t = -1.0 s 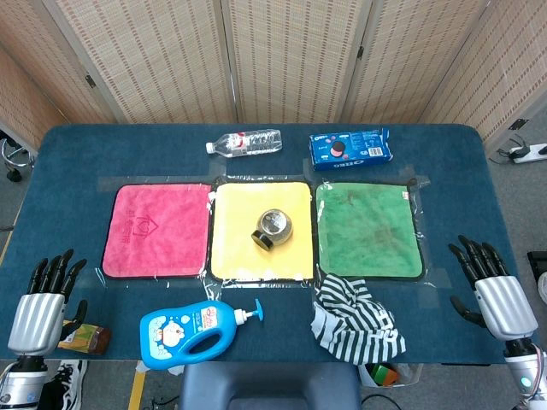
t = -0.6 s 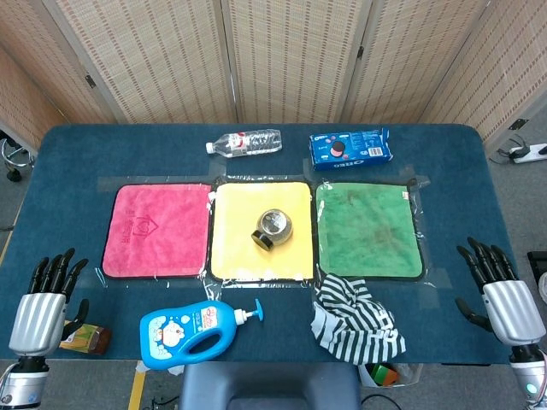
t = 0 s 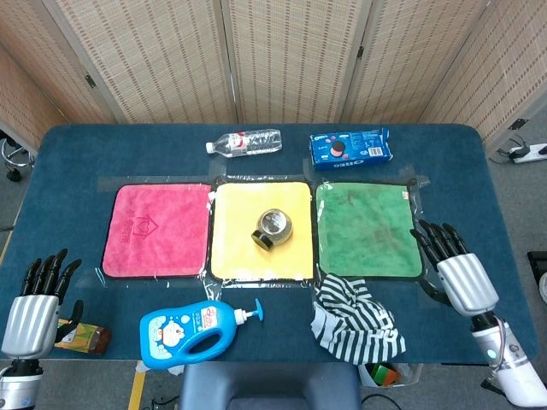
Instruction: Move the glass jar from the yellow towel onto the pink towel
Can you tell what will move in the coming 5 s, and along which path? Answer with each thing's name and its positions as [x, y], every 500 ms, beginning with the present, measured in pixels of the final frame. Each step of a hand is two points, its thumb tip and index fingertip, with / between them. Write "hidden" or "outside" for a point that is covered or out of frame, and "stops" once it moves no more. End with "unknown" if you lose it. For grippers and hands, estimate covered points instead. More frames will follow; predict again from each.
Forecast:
glass jar with black lid: [273, 228] [273, 228] [273, 228] [273, 228] [263, 231] [242, 240] [224, 249] [218, 253] stops
left robot hand: [79, 301]/[80, 261] [67, 307]/[66, 266] [62, 308]/[61, 267] [54, 310]/[50, 269] [45, 313]/[40, 272] [39, 316]/[34, 275] [36, 317]/[30, 276] [41, 311]/[37, 270] [76, 289]/[84, 254] [126, 275]/[150, 248] [182, 277]/[208, 260]
right robot hand: [421, 280]/[411, 231] [362, 246]/[342, 202] [325, 225]/[298, 182] [304, 224]/[276, 181] [284, 226]/[256, 185] [261, 232]/[233, 193] [242, 241]/[214, 202] [240, 237]/[211, 198] [285, 230]/[252, 185] [374, 239]/[343, 188] [405, 259]/[380, 204]

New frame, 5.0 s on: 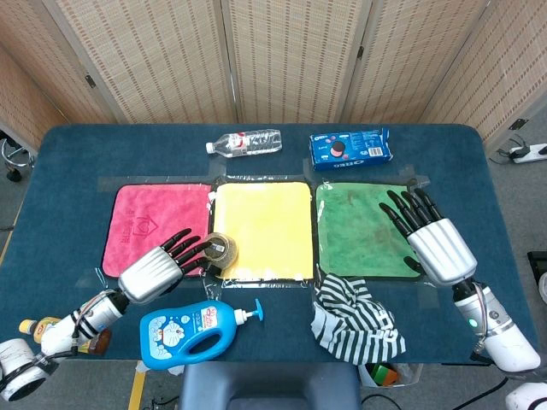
glass jar with black lid: [219, 253] [219, 253] [219, 253] [218, 252] [194, 252] [179, 250] [180, 247] [179, 245] [174, 236] [169, 229] [168, 225]
left robot hand: [182, 277]/[208, 260] [214, 273]/[242, 266] [214, 272]/[250, 264] [210, 270]/[239, 262] [191, 269]/[217, 255] [185, 267]/[201, 243] [190, 265]/[215, 242] [198, 267]/[218, 232] [191, 245]/[206, 210] [183, 235]/[193, 204] [148, 241]/[154, 204]
right robot hand: [405, 259]/[380, 204] [415, 261]/[392, 205] [418, 261]/[397, 205] [418, 261]/[398, 206] [421, 261]/[402, 205] [419, 261]/[402, 204] [422, 262]/[406, 205] [424, 262]/[409, 204] [425, 262]/[411, 203] [429, 263]/[416, 204] [447, 274]/[437, 214]

